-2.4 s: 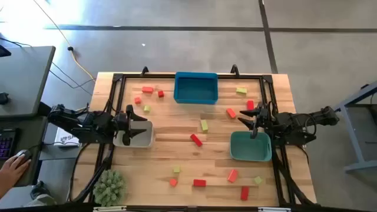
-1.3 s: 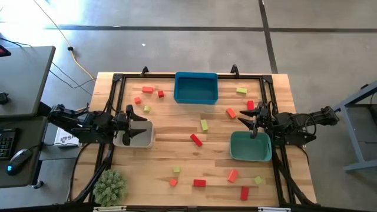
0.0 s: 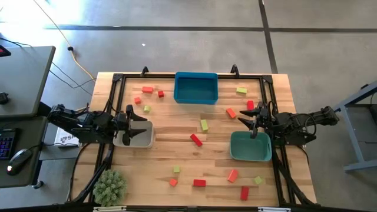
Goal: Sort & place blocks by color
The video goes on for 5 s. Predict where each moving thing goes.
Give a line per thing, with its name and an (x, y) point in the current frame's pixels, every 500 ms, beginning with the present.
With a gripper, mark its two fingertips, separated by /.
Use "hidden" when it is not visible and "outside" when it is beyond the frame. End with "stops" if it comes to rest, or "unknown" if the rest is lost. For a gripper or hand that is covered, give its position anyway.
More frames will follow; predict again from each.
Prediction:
robot's left gripper: (148, 121)/(147, 130) (148, 121)/(147, 130) (148, 121)/(147, 130) (148, 121)/(147, 130) (148, 121)/(147, 130) (148, 121)/(147, 130) (148, 120)/(147, 129) (146, 113)/(147, 122) stops
robot's right gripper: (238, 118)/(239, 112) (238, 118)/(239, 112) (238, 118)/(239, 112) (238, 118)/(239, 112) (240, 114)/(240, 110) (258, 93)/(258, 90) (269, 76)/(272, 74) (265, 69)/(270, 68) (248, 76)/(254, 71) (236, 84)/(240, 78) (236, 70)/(241, 65)

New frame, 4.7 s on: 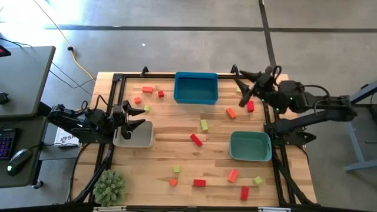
robot's left gripper: (145, 112)/(146, 120) (145, 110)/(146, 118) (144, 108)/(146, 116) (144, 108)/(146, 116) (144, 108)/(146, 116) (144, 108)/(146, 116) (144, 108)/(145, 115) (142, 104)/(144, 108) stops
robot's right gripper: (234, 76)/(239, 70) (236, 73)/(242, 69) (234, 89)/(241, 86) (228, 105)/(234, 102) (228, 113)/(234, 109) (228, 115)/(234, 111) (229, 116)/(232, 113) (231, 115)/(233, 113) (229, 114)/(232, 112) (236, 132)/(239, 130) (245, 144)/(248, 142)

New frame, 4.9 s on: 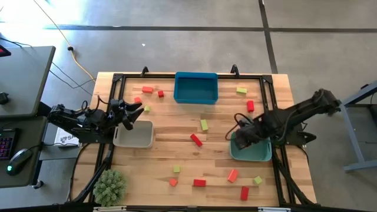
robot's left gripper: (143, 104)/(144, 109) (143, 105)/(145, 110) (143, 105)/(145, 110) (140, 101)/(142, 108) (135, 95)/(139, 101) (138, 95)/(144, 100) (142, 101)/(148, 107) (142, 101)/(148, 106) (142, 103)/(146, 110) stops
robot's right gripper: (244, 142)/(248, 141) (243, 148)/(246, 146) (242, 154)/(246, 151) (241, 154)/(248, 150) (236, 142)/(243, 138) (225, 116)/(231, 111) (222, 98)/(227, 91) (222, 93)/(226, 86) (221, 93)/(224, 87) stops

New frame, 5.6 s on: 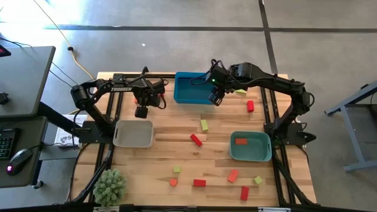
light gray plastic bin: (133, 134) (133, 134) (134, 135) (138, 135) (138, 135) (138, 135) (138, 135) (138, 135) (138, 135) (138, 138) (141, 145)
robot's left gripper: (144, 102)/(143, 109) (147, 103)/(145, 111) (147, 104)/(146, 112) (149, 104)/(148, 111) (148, 108)/(148, 111) (152, 103)/(152, 106) (143, 99)/(144, 102) (138, 115)/(139, 118) (137, 124)/(138, 127) (137, 131)/(137, 135) (139, 138)/(139, 141)

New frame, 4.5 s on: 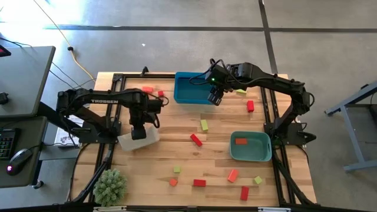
light gray plastic bin: (138, 138) (141, 145) (143, 152) (145, 157) (145, 157) (145, 157) (143, 149) (141, 141) (139, 137) stops
robot's left gripper: (137, 131)/(137, 135) (139, 138)/(139, 141) (145, 145)/(145, 148) (147, 146)/(147, 151) (145, 147)/(145, 155) (137, 149)/(138, 156) (136, 142)/(137, 149) (133, 131)/(134, 137) (129, 125)/(129, 131) (129, 128)/(130, 134) (134, 124)/(135, 131)

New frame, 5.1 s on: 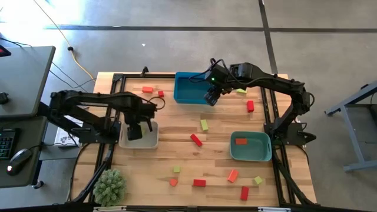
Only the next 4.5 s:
robot's left gripper: (134, 123)/(135, 130) (149, 108)/(151, 115) (152, 102)/(155, 109) (151, 92)/(156, 99) (149, 87)/(154, 94) (148, 86)/(153, 92) stops
robot's right gripper: (210, 93)/(215, 88) (208, 104)/(214, 100) (205, 110)/(211, 106) (214, 98)/(219, 93) (233, 93)/(238, 89) (241, 96)/(247, 93) (245, 103)/(251, 101) (247, 103)/(254, 102) (247, 104)/(253, 103) (248, 107)/(254, 105)

